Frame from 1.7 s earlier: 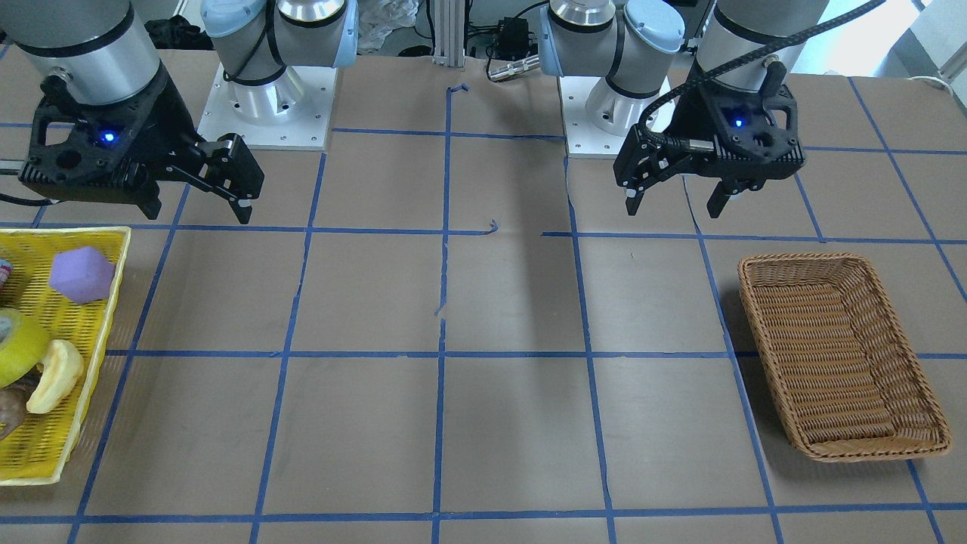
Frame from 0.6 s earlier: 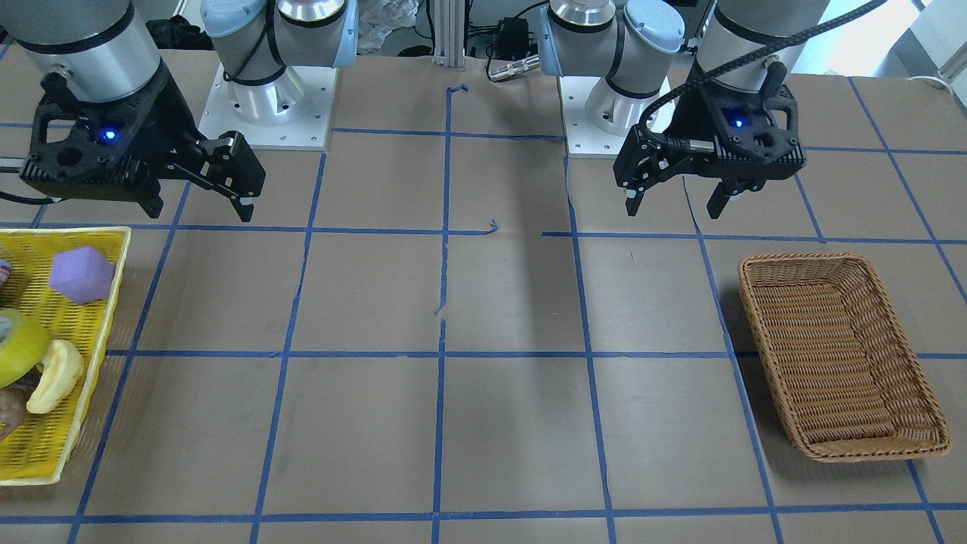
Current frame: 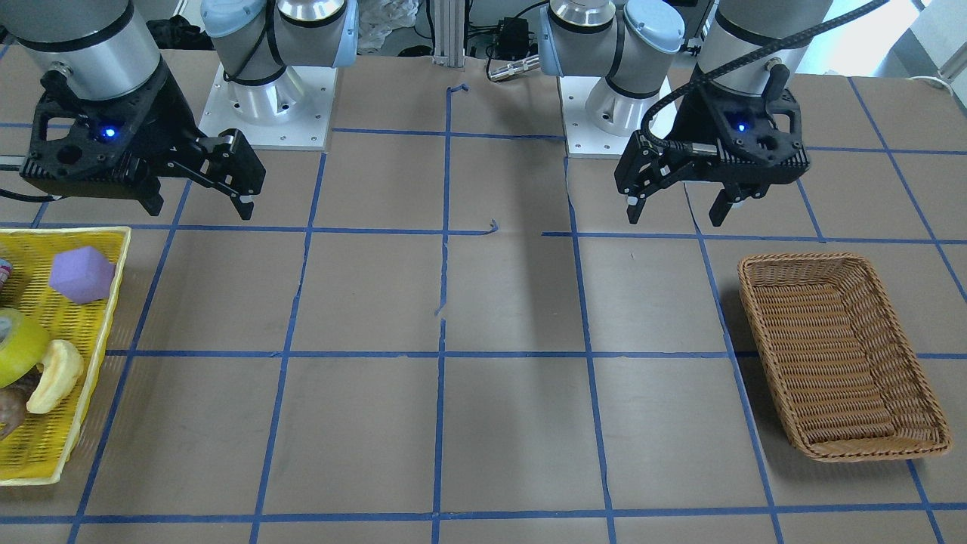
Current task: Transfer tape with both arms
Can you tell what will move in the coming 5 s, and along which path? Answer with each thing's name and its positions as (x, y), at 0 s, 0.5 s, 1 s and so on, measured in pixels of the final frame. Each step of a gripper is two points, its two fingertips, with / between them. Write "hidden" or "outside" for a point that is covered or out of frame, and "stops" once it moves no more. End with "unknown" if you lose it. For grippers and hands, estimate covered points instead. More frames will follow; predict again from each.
robot's right gripper: (242, 212)/(158, 207) (244, 211)/(159, 206) (243, 211)/(158, 206) (241, 211)/(156, 206) (238, 213)/(153, 207) (179, 261)/(90, 262) (47, 279)/outside outside (23, 332)/outside (27, 337)/outside (8, 345)/outside

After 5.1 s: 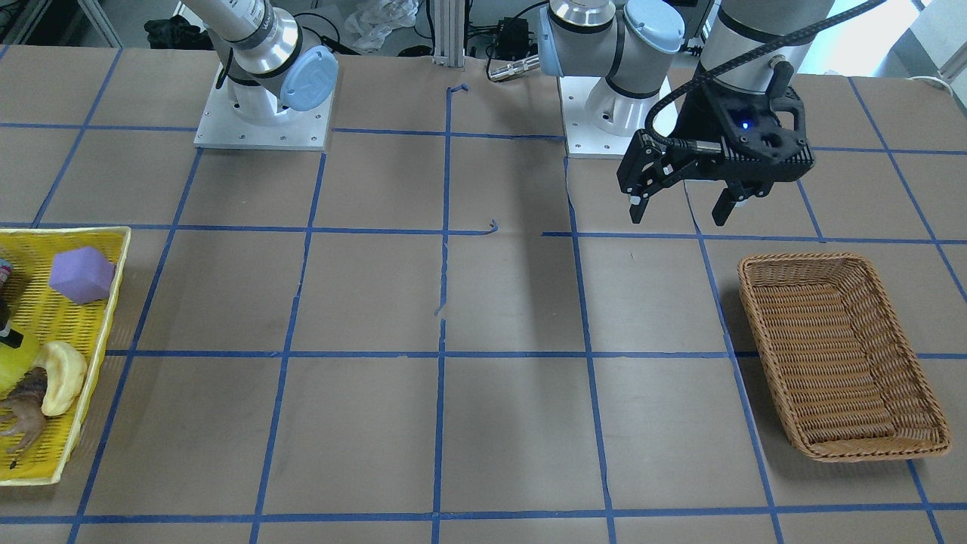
yellow tape roll: (3, 360) (107, 348) (210, 336) (314, 324) (382, 287) (431, 261) (437, 266) stops
robot's left gripper: (712, 220)/(637, 219) (713, 220)/(637, 218) (713, 220)/(637, 218) (713, 220)/(637, 219) (713, 220)/(637, 219) (713, 221)/(638, 219) (713, 220)/(638, 219) (713, 220)/(637, 219) (705, 220)/(631, 219) (610, 229)/(543, 230) (526, 257)/(469, 257)
robot's right gripper: outside (32, 335)/(15, 337) (212, 336)/(196, 335) (362, 309)/(349, 306) (438, 278)/(426, 274) (467, 263)/(456, 259) (471, 270)/(452, 264) (485, 274)/(435, 260) (424, 277)/(360, 266) (318, 215)/(236, 207) (298, 184)/(216, 177)

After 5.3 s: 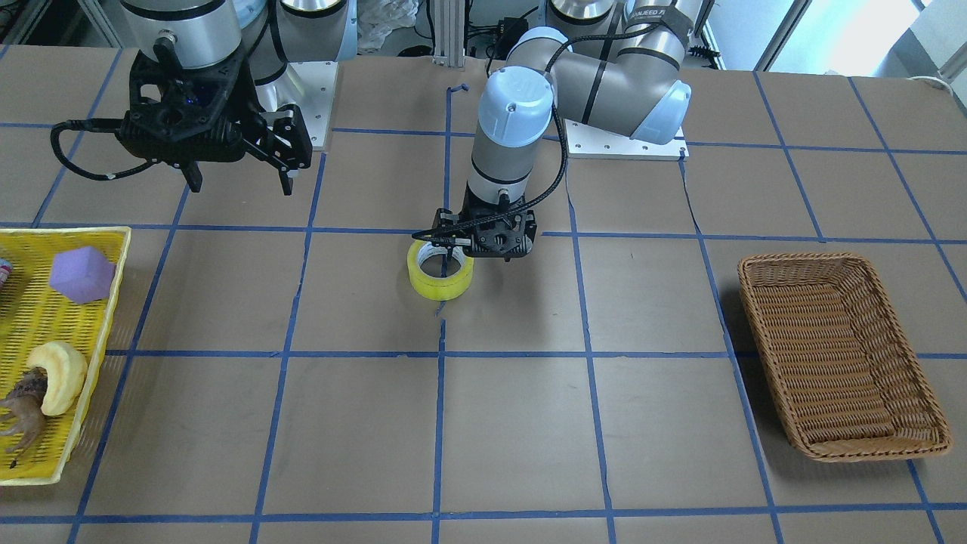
yellow tape roll: (440, 267) (440, 267) (440, 267) (447, 266) (520, 274) (627, 287) (733, 299) (785, 313) (803, 329) (822, 344) (829, 351)
robot's left gripper: (503, 257)/(450, 257) (487, 255)/(439, 256) (474, 266)/(445, 266) (472, 267)/(460, 266) (519, 256)/(506, 254) (602, 269)/(589, 266) (774, 304)/(760, 302) (878, 326)/(864, 324) (873, 334)/(860, 332) (874, 339)/(849, 334) (895, 338)/(848, 331)
robot's right gripper: (285, 188)/(201, 184) (254, 196)/(167, 191) (257, 196)/(170, 192) (258, 197)/(172, 193) stops

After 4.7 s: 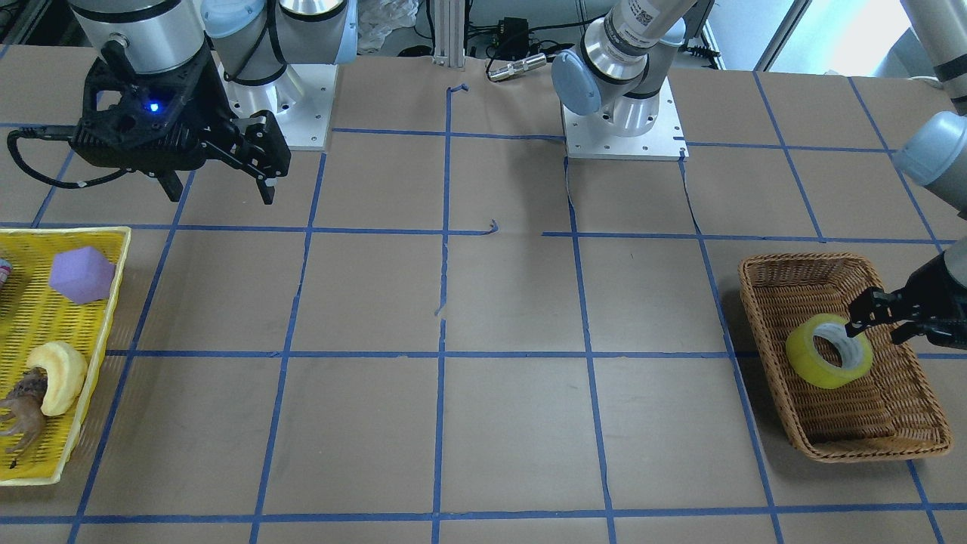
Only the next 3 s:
robot's left gripper: (889, 339)/(848, 333) (877, 331)/(828, 325) (755, 308)/(691, 302) (718, 237)/(640, 229) (718, 224)/(641, 220) stops

